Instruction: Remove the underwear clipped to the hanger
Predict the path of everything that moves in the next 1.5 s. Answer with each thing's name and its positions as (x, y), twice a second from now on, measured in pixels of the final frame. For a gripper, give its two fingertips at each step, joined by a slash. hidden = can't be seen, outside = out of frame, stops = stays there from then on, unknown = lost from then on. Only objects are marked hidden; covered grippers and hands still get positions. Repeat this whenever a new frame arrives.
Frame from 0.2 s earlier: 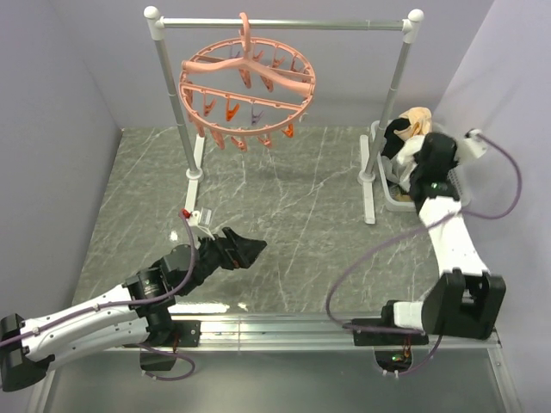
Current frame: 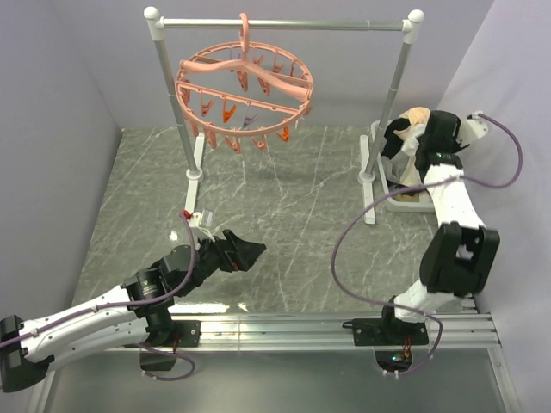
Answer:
white underwear: (415, 153) (404, 164) stops
robot's left gripper: (242, 243)/(264, 244) (241, 239)/(262, 243) (241, 229)/(262, 235) (237, 231)/(257, 238)
robot's right gripper: (430, 136)/(439, 150) (410, 129)/(432, 150) (316, 194)/(339, 188) (308, 222)/(326, 207)

